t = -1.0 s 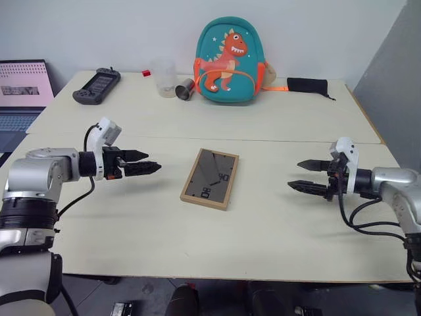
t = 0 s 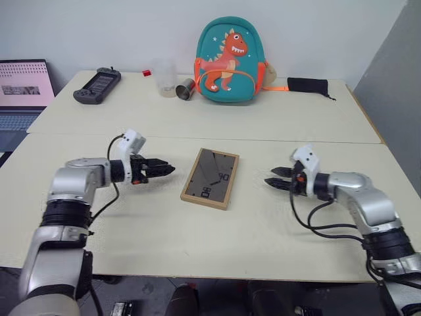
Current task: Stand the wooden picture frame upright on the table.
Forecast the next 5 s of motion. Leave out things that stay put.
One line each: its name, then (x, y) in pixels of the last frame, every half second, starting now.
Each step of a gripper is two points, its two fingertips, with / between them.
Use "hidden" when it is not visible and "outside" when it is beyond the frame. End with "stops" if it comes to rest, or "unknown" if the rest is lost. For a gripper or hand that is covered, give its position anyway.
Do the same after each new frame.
wooden picture frame: (210, 179) (212, 180) (214, 181) (216, 182) (216, 182) (217, 181) (215, 178) (213, 175) (208, 166) (209, 161) (210, 156)
left gripper: (176, 169)/(168, 163) (182, 176)/(178, 172) (184, 184)/(180, 181) (186, 193)/(183, 190) (194, 191)/(186, 196) (201, 189)/(191, 198) (203, 189)/(195, 196) (206, 188)/(199, 193) (204, 180)/(200, 184) (205, 176)/(201, 180) (206, 172)/(202, 177)
right gripper: (264, 180)/(270, 171) (255, 175)/(259, 170) (253, 173)/(255, 169) (250, 171)/(252, 169) (247, 175)/(249, 173) (241, 180)/(243, 178) (241, 181)/(243, 178) (240, 181)/(243, 178) (250, 175)/(254, 167) (229, 168)/(238, 156) (208, 162)/(222, 144)

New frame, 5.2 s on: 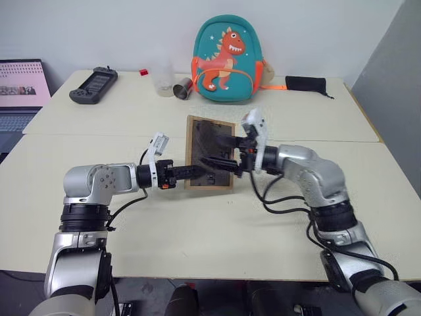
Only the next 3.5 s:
wooden picture frame: (210, 153) (212, 161) (216, 168) (218, 174) (220, 178) (224, 152) (224, 142) (224, 146)
left gripper: (207, 171)/(202, 175) (208, 176)/(203, 181) (210, 182)/(204, 186) (212, 186)/(206, 190) (212, 185)/(204, 190) (197, 176)/(181, 168) (188, 171)/(167, 156) (187, 173)/(165, 157)
right gripper: (200, 159)/(215, 139) (218, 171)/(226, 148) (229, 177)/(231, 151) (235, 176)/(233, 154) (234, 166)/(231, 159) (229, 159)/(233, 153) (223, 158)/(230, 153) (224, 172)/(232, 161)

